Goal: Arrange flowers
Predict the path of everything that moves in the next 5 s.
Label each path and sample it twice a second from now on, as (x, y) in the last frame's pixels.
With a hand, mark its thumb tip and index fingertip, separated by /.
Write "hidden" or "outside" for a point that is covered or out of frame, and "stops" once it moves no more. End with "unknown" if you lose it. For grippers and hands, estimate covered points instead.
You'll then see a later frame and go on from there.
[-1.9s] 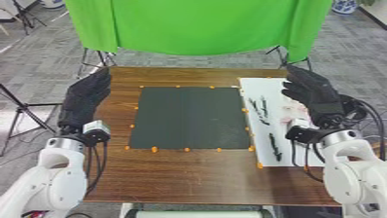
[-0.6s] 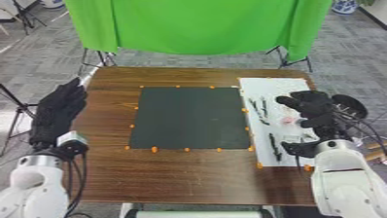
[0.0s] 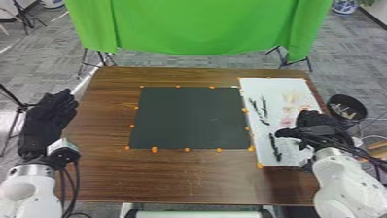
left robot hand: (47, 95)/(68, 90) (49, 100)/(69, 95) (44, 103)/(64, 99) (40, 104)/(61, 100) (36, 106)/(58, 101) (31, 106)/(55, 101) (26, 106)/(51, 101) (32, 104)/(56, 99) (44, 101)/(67, 97) (50, 100)/(72, 96) (50, 100)/(73, 97)
right robot hand: (276, 134)/(298, 120) (267, 151)/(287, 134) (269, 156)/(282, 144) (268, 151)/(278, 140) (267, 146)/(274, 137) (246, 137)/(251, 129) (194, 124)/(200, 116) (159, 127)/(164, 119) (154, 135)/(156, 127) stops

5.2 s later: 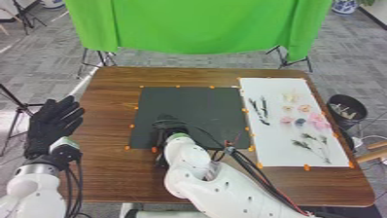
left robot hand: (50, 101)/(73, 97) (51, 101)/(73, 98) (48, 103)/(71, 100) (49, 103)/(71, 99) (55, 101)/(77, 97) (51, 103)/(74, 99) (51, 106)/(73, 102) (49, 108)/(71, 104) (45, 105)/(68, 100) stops
right robot hand: (155, 137)/(158, 128) (152, 137)/(155, 128) (145, 134)/(150, 122) (136, 134)/(143, 122) (137, 145)/(143, 134) (143, 143)/(147, 133) (145, 144)/(150, 134) (146, 124)/(158, 113) (226, 115)/(242, 105) (287, 125)/(302, 117) (301, 137)/(313, 130)

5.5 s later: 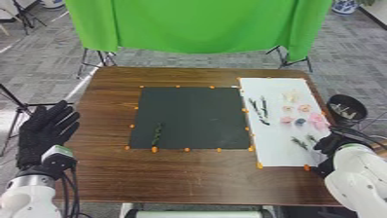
three-pronged green branch: (313, 145) (313, 145) (312, 146) (292, 138) (245, 116) (226, 120) (207, 124) (189, 128) (187, 129) stops
left robot hand: (41, 107)/(65, 101) (42, 107)/(66, 102) (44, 108)/(67, 103) (44, 109)/(68, 104) (45, 110)/(69, 105) (51, 108)/(75, 104) (57, 106)/(80, 102) (63, 104)/(86, 101) (61, 104)/(83, 101) (58, 105)/(81, 102) (56, 106)/(79, 102)
right robot hand: (314, 148)/(323, 144) (312, 146)/(323, 144) (310, 149)/(320, 150) (291, 139)/(299, 141) (244, 116)/(252, 119) (224, 121)/(230, 122) (203, 127)/(209, 126) (183, 133)/(188, 130) (180, 130)/(188, 125) (177, 127)/(187, 120) (174, 124)/(187, 115)

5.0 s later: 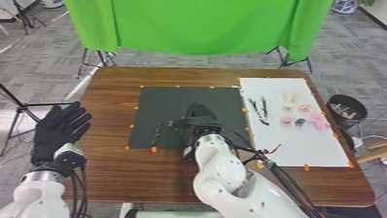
forked dark green sprig: (260, 110) (260, 110) (260, 110) (260, 110) (255, 109) (247, 108) (238, 107) (231, 114) (224, 124) (219, 130) (217, 129)
small pink flower: (287, 121) hidden hidden hidden hidden hidden hidden hidden hidden (278, 118) (278, 118)
left robot hand: (56, 106)/(79, 102) (55, 107)/(78, 103) (55, 108)/(77, 104) (56, 109)/(78, 105) (56, 110)/(78, 106) (55, 111)/(77, 107) (55, 111)/(76, 107) (52, 112)/(74, 108) (49, 114)/(72, 109) (46, 114)/(70, 109) (45, 114)/(69, 108)
right robot hand: (174, 124)/(187, 115) (207, 118)/(220, 110) (240, 112)/(252, 105) (254, 113)/(261, 107) (251, 115)/(256, 110) (246, 116)/(250, 111) (240, 116)/(245, 113) (231, 124)/(237, 120) (222, 133)/(227, 129) (216, 138)/(222, 134) (216, 138)/(222, 134)

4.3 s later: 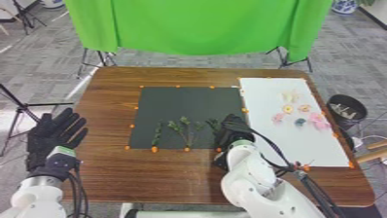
small pink flower: (278, 118) (278, 118) (278, 118) (278, 118) (278, 118) (278, 118) (278, 118) (278, 118) (274, 117) (269, 116) (263, 114)
left robot hand: (47, 114)/(71, 109) (46, 114)/(69, 108) (45, 114)/(69, 108) (45, 115)/(69, 109) (46, 116)/(70, 110) (48, 114)/(72, 109) (51, 112)/(74, 107) (53, 110)/(77, 105) (56, 111)/(80, 105) (60, 112)/(82, 106) (63, 113)/(85, 108)
right robot hand: (216, 139)/(222, 134) (216, 137)/(222, 133) (218, 142)/(224, 138) (218, 145)/(224, 141) (214, 146)/(222, 140) (227, 141)/(236, 134) (245, 135)/(253, 127) (263, 128)/(270, 120) (265, 127)/(272, 118) (263, 126)/(270, 118) (262, 125)/(268, 118)

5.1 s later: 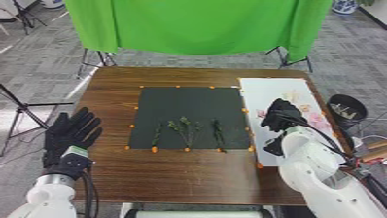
small pink flower: (262, 114) (199, 109) (148, 122) (144, 134) (146, 139) stops
left robot hand: (64, 113)/(86, 108) (53, 110)/(76, 105) (52, 108)/(75, 102) (56, 105)/(79, 100) (57, 104)/(80, 99) (56, 105)/(79, 99) (53, 106)/(77, 101) (49, 109)/(72, 102) (50, 109)/(72, 102) (53, 110)/(75, 104) (54, 111)/(77, 104)
right robot hand: (261, 125)/(267, 117) (203, 116)/(205, 108) (152, 122)/(151, 114) (148, 129)/(146, 119) (152, 126)/(151, 115) (166, 118)/(167, 106) (193, 104)/(199, 92) (279, 119)/(290, 102) (296, 125)/(300, 113) (294, 131)/(297, 123) (291, 131)/(296, 125)

